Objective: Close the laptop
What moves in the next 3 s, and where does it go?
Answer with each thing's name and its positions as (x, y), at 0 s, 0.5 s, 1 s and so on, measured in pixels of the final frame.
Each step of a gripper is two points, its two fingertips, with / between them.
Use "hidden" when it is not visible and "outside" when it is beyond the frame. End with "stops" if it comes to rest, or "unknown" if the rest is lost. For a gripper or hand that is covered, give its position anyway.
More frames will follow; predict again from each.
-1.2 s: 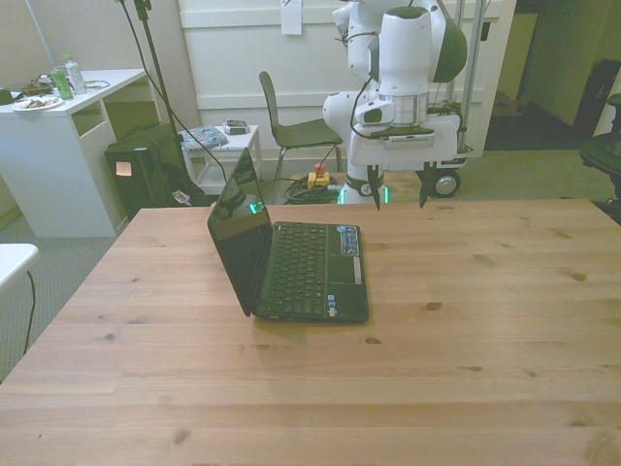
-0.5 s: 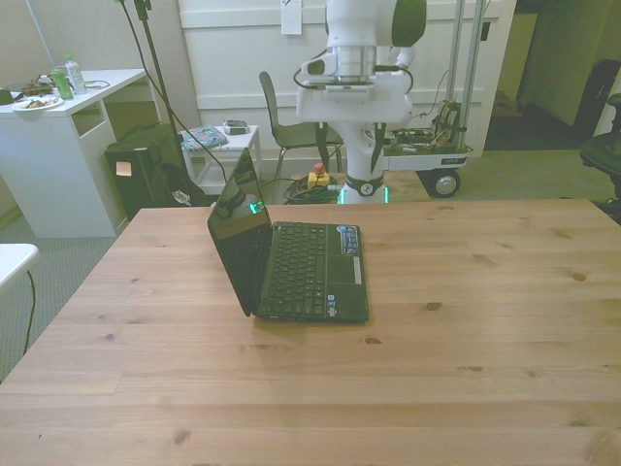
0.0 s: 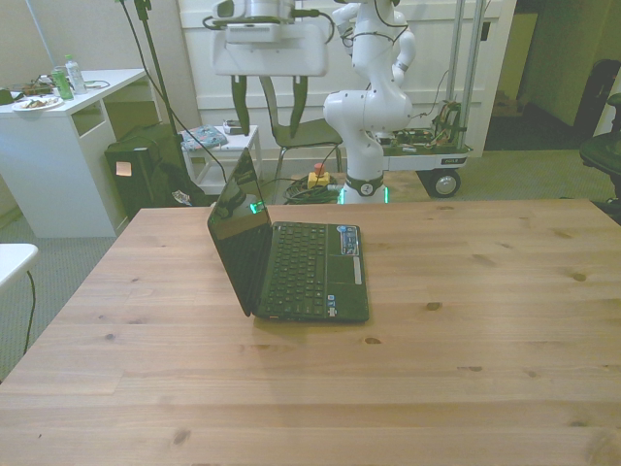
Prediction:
black laptop: (285, 254) (285, 254) (285, 254) (285, 254) (288, 255) (302, 261) (312, 265)
gripper: (255, 130)/(297, 132) (189, 144)/(224, 147) (177, 174)/(209, 177) (186, 185)/(214, 187) (213, 198)/(229, 199) (283, 219)/(283, 219) (333, 243)/(333, 243)

